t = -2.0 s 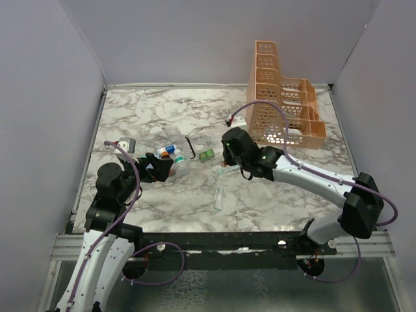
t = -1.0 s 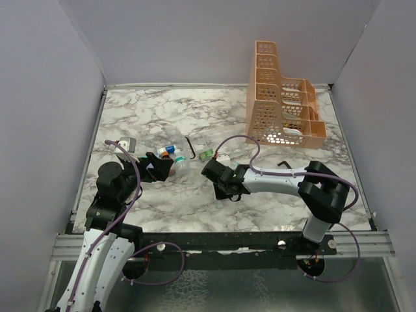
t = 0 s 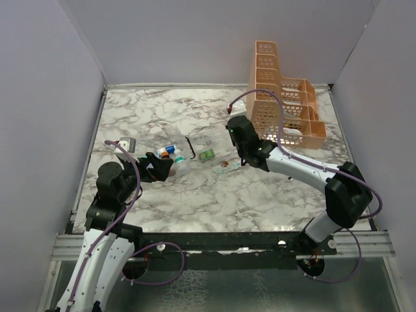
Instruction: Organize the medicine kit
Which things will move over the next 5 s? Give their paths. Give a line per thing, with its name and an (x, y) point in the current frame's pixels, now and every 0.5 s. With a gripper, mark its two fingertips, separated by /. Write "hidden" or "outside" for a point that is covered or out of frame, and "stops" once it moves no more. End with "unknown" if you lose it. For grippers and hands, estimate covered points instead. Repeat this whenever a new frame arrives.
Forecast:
teal-edged clear sachet: (228, 169) (228, 169) (228, 169) (228, 169) (228, 169) (228, 169) (228, 169) (228, 169) (228, 169) (229, 174) (230, 180)
robot's right gripper: (238, 130)/(239, 130) (233, 133)/(234, 132) (232, 138)/(233, 137) (231, 140)/(235, 137) (234, 138)/(238, 137) (234, 137)/(236, 137) (236, 143)/(238, 143) (234, 137)/(239, 136) (234, 160)/(241, 159) (234, 164)/(242, 163) (235, 172)/(243, 171)

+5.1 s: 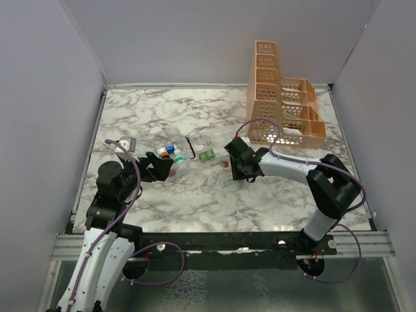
robot's right gripper: (236, 177)/(244, 175) (230, 183)/(244, 176) (229, 186)/(241, 175) (226, 177)/(233, 173) (228, 181)/(236, 177) (232, 181)/(233, 181) (239, 162)/(240, 161) (240, 144)/(241, 144) (234, 144)/(235, 144) (233, 149)/(235, 148) (233, 148)/(237, 147)

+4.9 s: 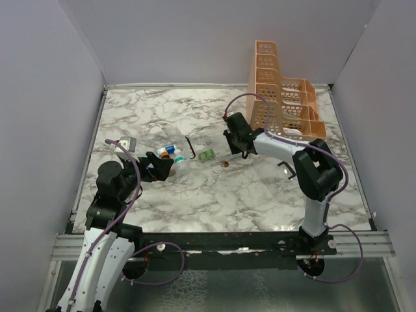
robot's right gripper: (233, 149)/(236, 147) (232, 145)/(239, 143) (226, 168)/(235, 166) (221, 166)/(229, 165) (223, 163)/(228, 161) (224, 157)/(229, 156) (217, 132)/(222, 132) (219, 128)/(224, 128) (216, 129)/(221, 128) (215, 131)/(219, 130) (218, 137)/(223, 137)

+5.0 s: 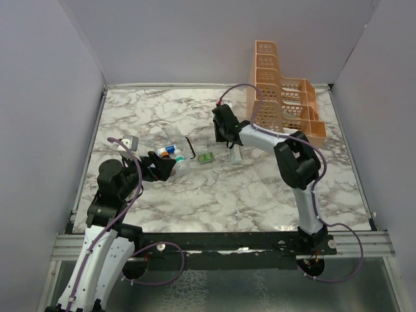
pale flat sachet: (235, 153) (240, 159) (240, 159) (240, 159) (240, 159) (240, 159) (240, 159) (241, 158) (242, 156) (242, 154) (244, 148)
teal-edged clear sachet: (235, 154) (241, 160) (241, 160) (241, 160) (241, 160) (241, 160) (241, 160) (241, 159) (242, 156) (242, 154) (244, 148)
small green box: (205, 158) (211, 165) (211, 165) (211, 165) (211, 165) (211, 165) (211, 165) (211, 165) (211, 163) (212, 162) (214, 158)
clear divided tray: (218, 152) (224, 159) (224, 159) (224, 159) (224, 159) (224, 159) (224, 159) (224, 158) (224, 157) (225, 155) (227, 150)
robot's left gripper: (155, 157)/(175, 159) (155, 157)/(174, 159) (155, 157)/(174, 159) (164, 139)/(181, 144) (206, 121)/(220, 135) (226, 138)/(231, 155) (225, 148)/(227, 159) (224, 149)/(226, 158) (224, 150)/(225, 156) (223, 151)/(225, 155) (226, 146)/(227, 150)
robot's right gripper: (218, 137)/(223, 137) (221, 142)/(229, 141) (223, 142)/(232, 141) (236, 155)/(245, 154) (249, 164)/(258, 166) (262, 163)/(271, 167) (266, 166)/(275, 170) stops

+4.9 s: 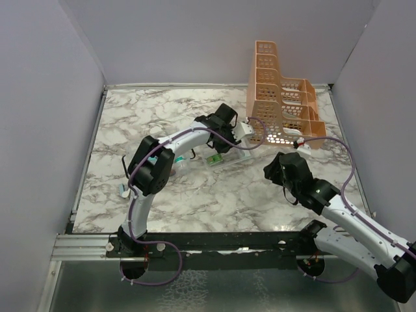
pale flat sachet: (243, 150) (248, 138) (220, 137) (198, 140) (183, 143) (181, 140) (180, 139) (183, 137) (189, 138) (193, 139) (195, 142)
teal-edged clear sachet: (243, 150) (248, 138) (220, 137) (198, 141) (183, 143) (181, 140) (180, 139) (183, 137) (189, 138) (193, 139) (195, 142)
small green box: (214, 159) (215, 151) (185, 151) (163, 157) (149, 160) (146, 159) (145, 158) (149, 158) (156, 160) (161, 155) (163, 156)
clear divided tray: (226, 151) (229, 142) (200, 141) (177, 146) (164, 149) (161, 148) (160, 147) (164, 146) (171, 147) (175, 145) (177, 147)
clear medicine box with black latches: (161, 157) (161, 157) (161, 157) (161, 157) (161, 157) (161, 157) (163, 159) (172, 158) (177, 154) stops
robot's left gripper: (225, 148)/(227, 151) (228, 139)/(229, 143) (202, 137)/(204, 141) (178, 142)/(179, 146) (160, 143)/(162, 147) (155, 139)/(157, 143) (156, 141)/(158, 145) (159, 142)/(161, 146) (166, 143)/(168, 147) (174, 140)/(175, 144) (178, 141)/(179, 145)
robot's right gripper: (266, 168)/(274, 171) (265, 162)/(274, 164) (258, 164)/(266, 166) (228, 165)/(235, 167) (195, 158)/(202, 160) (186, 153)/(191, 155) (191, 153)/(193, 154) (204, 146)/(206, 146) (207, 143)/(212, 143) (231, 151)/(237, 152) (241, 161)/(247, 162)

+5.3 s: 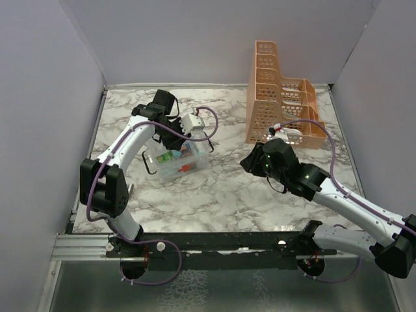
robot's left gripper: (179, 145)/(180, 148) (178, 144)/(179, 148) (178, 145)/(179, 148) (177, 140)/(181, 148) (175, 133)/(181, 144) (161, 112)/(177, 123) (163, 129)/(170, 129) (163, 130)/(168, 129) (164, 129)/(176, 132) (175, 143)/(182, 149) (175, 143)/(180, 149)

